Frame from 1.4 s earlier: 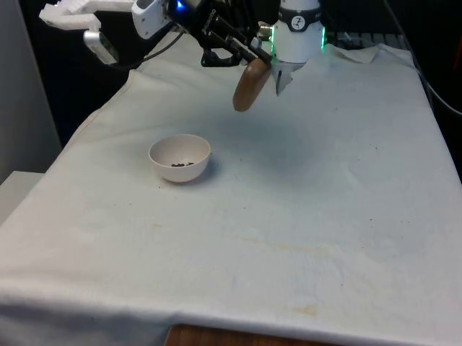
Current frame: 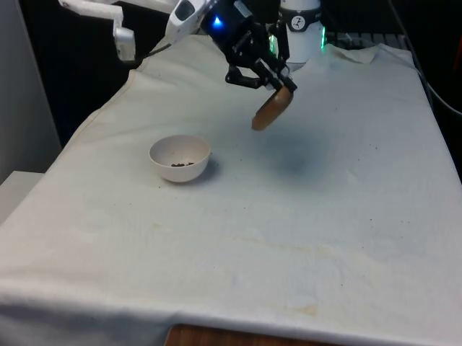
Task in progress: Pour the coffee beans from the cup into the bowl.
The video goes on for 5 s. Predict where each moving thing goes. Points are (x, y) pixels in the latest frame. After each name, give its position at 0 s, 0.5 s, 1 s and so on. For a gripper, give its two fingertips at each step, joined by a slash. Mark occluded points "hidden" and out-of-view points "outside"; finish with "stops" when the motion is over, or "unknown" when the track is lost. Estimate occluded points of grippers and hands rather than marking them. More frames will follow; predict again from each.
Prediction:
brown wooden cup: (272, 108) (269, 113) (269, 117) (273, 122) (277, 127) (282, 131) (285, 135) (289, 140) (290, 144) (285, 151) (282, 160)
black robot gripper: (284, 93)/(295, 89) (281, 99)/(292, 97) (282, 105)/(293, 105) (287, 111)/(299, 111) (292, 117)/(305, 118) (297, 124)/(310, 125) (300, 130)/(314, 132) (303, 137)/(317, 138) (304, 143)/(318, 144) (302, 150)/(312, 151) (298, 159)/(311, 159)

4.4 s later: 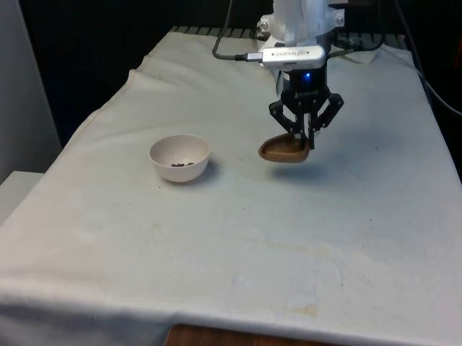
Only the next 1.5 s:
brown wooden cup: (285, 149) (282, 159) (283, 163) (284, 166)
black robot gripper: (302, 148)/(313, 149) (300, 159)/(309, 159) (291, 159)/(318, 156) (283, 159)/(327, 152)

